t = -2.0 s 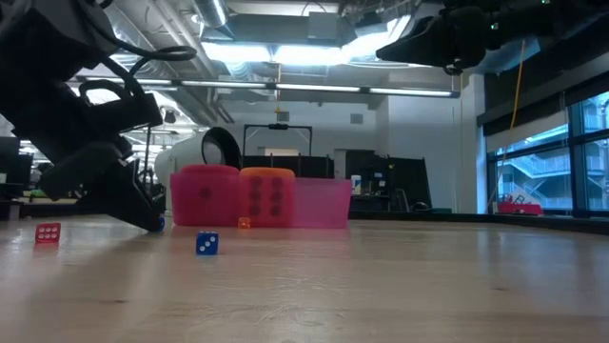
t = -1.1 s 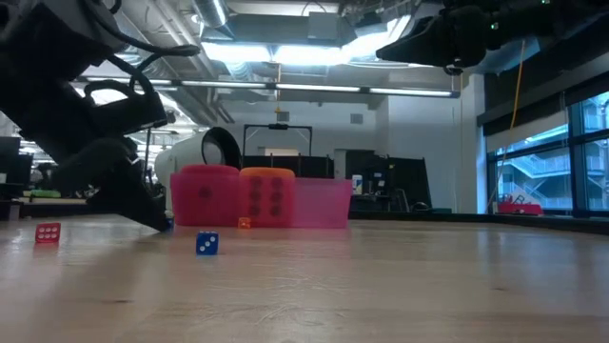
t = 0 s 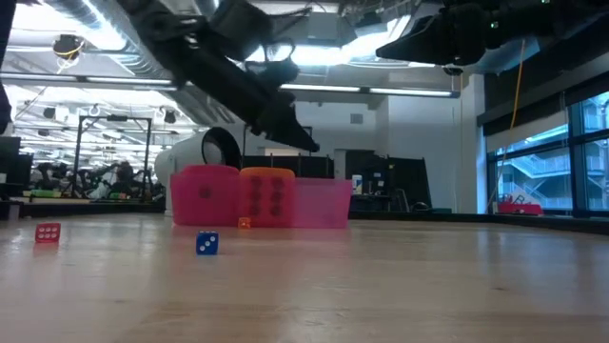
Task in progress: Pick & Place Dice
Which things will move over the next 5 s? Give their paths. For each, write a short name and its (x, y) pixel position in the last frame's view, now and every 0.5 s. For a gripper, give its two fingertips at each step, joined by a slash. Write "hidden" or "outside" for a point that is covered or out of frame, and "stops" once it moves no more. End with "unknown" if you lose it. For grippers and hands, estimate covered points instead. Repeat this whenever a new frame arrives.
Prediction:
small orange die: (245, 223) (245, 223) (245, 223) (245, 223) (245, 223) (245, 223) (245, 223) (245, 223) (249, 223) (253, 223) (261, 218)
robot's left gripper: (314, 149)/(316, 150) (321, 185)/(324, 186) (328, 157)/(330, 158) (306, 116)/(308, 113) (252, 145)/(258, 146) (236, 205)/(249, 208) (233, 207)/(259, 207) (236, 228)/(261, 228) (241, 229)/(258, 230) (246, 230)/(257, 230) (263, 227)/(270, 228)

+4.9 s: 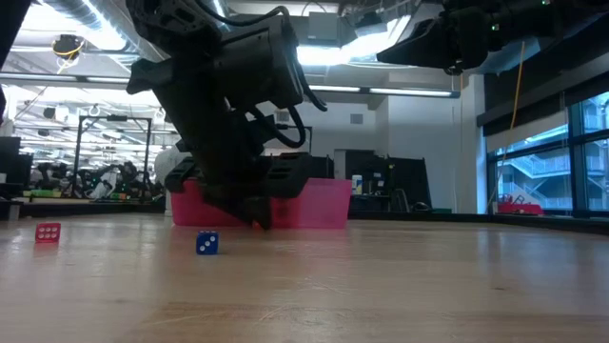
small orange die: (256, 223) (283, 198) (309, 173) (325, 158) hidden hidden hidden hidden hidden hidden hidden
robot's left gripper: (261, 228)/(268, 228) (314, 204)/(321, 204) (333, 162)/(339, 162) (322, 172)/(326, 172) (316, 177)/(322, 177) (316, 177)/(323, 177) (299, 125)/(304, 124) (250, 95)/(251, 94) (229, 83)/(226, 79) stops
robot's right gripper: (381, 60)/(376, 59) (381, 60)/(376, 59) (381, 60)/(376, 59) (381, 60)/(376, 59) (381, 60)/(376, 59) (381, 60)/(376, 59) (381, 60)/(377, 62) (380, 53)/(378, 67) (430, 25)/(396, 55) outside/(542, 96) outside

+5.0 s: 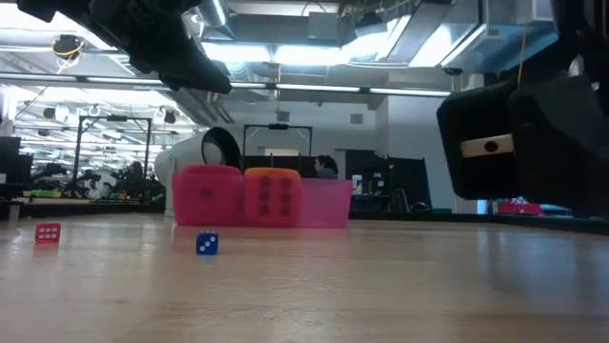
small orange die: hidden hidden hidden hidden hidden hidden (328, 129) (320, 148) (312, 168) hidden hidden
robot's right gripper: outside outside/(601, 318) outside outside/(607, 313) outside/(606, 311) (437, 212)/(416, 204) (326, 132)/(325, 129) (312, 152)/(312, 150) (308, 181)/(308, 179) (310, 186)/(309, 182) (305, 180)/(305, 179)

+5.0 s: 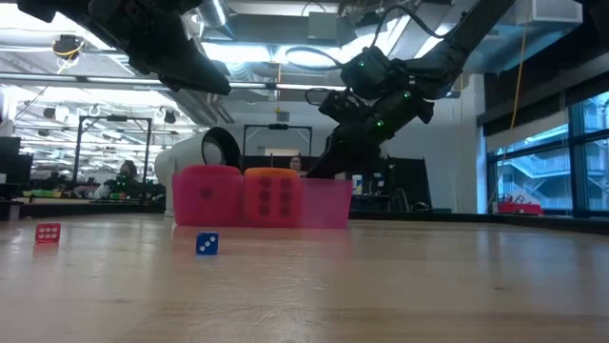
robot's left gripper: (228, 85)/(226, 79) (228, 85)/(226, 79) (228, 85)/(225, 79) (221, 97)/(218, 92) (182, 137)/(177, 133) stops
robot's right gripper: (305, 180)/(305, 179) (303, 175)/(299, 174) (298, 172)/(297, 170) (270, 123)/(270, 126) (278, 106)/(265, 111) (238, 127)/(225, 130) (184, 209)/(182, 210) (200, 234)/(195, 233) (213, 255)/(207, 251) (210, 241)/(208, 239) (285, 129)/(286, 126)

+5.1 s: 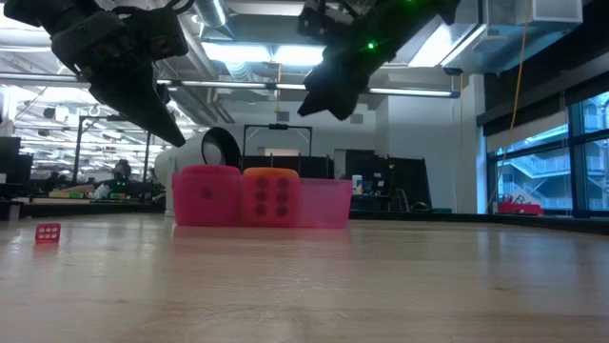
translucent pink container: (263, 201) (263, 201) (263, 201) (263, 201) (263, 201) (255, 201) (253, 201) (251, 201) (246, 201) stops
large orange die: (271, 197) (271, 197) (271, 197) (271, 197) (271, 197) (258, 196) (257, 196) (255, 196) (252, 196) (255, 196) (259, 197)
large pink die: (209, 194) (209, 194) (209, 194) (209, 194) (209, 194) (200, 194) (199, 194) (196, 194) stops
robot's left gripper: (182, 139)/(179, 135) (181, 139)/(177, 135) (181, 139)/(177, 135) (181, 139)/(177, 135) (181, 139)/(177, 135) (181, 139)/(177, 135) (181, 139)/(177, 135) (181, 139)/(177, 135) (181, 139)/(178, 135) (181, 139)/(178, 135) (143, 131)/(134, 124)
robot's right gripper: (300, 116)/(302, 112) (311, 183)/(313, 180) (311, 190)/(318, 183) (311, 187)/(315, 184) (306, 185)/(311, 181) (290, 177)/(295, 171) (292, 182)/(286, 170) (289, 179)/(280, 164) (285, 182)/(276, 168) (284, 168)/(278, 151) (311, 169)/(302, 157)

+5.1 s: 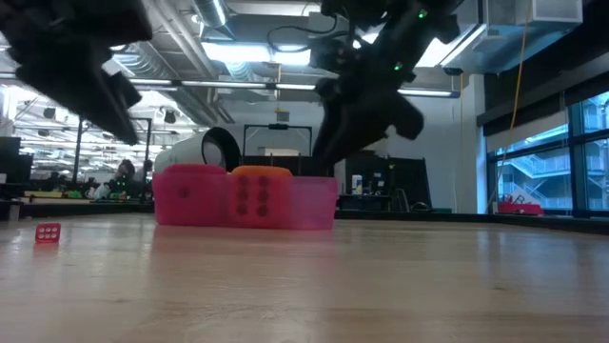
robot's left gripper: (132, 132)/(122, 124) (51, 226)/(33, 227) (41, 200)/(25, 200) (21, 193)/(15, 194) outside outside outside outside outside outside outside
robot's right gripper: (320, 166)/(312, 157) (332, 168)/(324, 161) stops

